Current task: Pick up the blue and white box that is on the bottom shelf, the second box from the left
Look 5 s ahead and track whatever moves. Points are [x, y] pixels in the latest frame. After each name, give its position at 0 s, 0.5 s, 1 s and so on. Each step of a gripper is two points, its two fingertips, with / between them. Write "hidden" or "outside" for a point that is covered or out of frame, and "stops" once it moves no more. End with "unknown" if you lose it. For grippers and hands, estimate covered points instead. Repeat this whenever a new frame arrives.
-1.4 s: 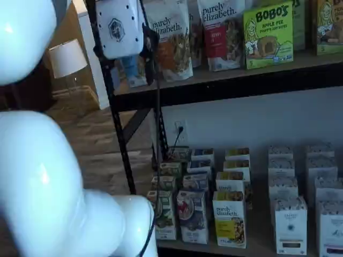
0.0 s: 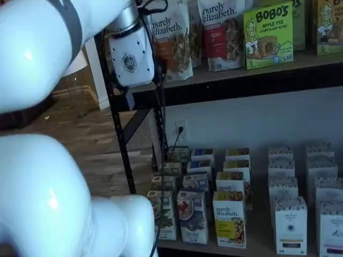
gripper: [133, 105]/[161, 101] [135, 120]/[162, 117] [136, 139]/[161, 138] [142, 157]/[166, 154] [150, 170]/[173, 169] [158, 180]/[180, 179] [164, 188]/[186, 187] [169, 192]/[190, 191] [174, 193]/[194, 193] [178, 195]/[198, 195] [179, 190]/[198, 190]

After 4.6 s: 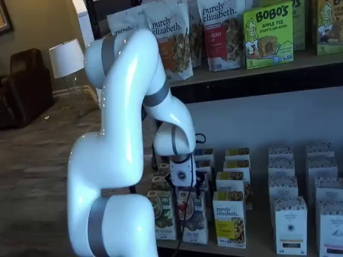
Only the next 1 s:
gripper: [179, 194]/[198, 194] [179, 189]/[198, 189] [178, 185]/[197, 184]

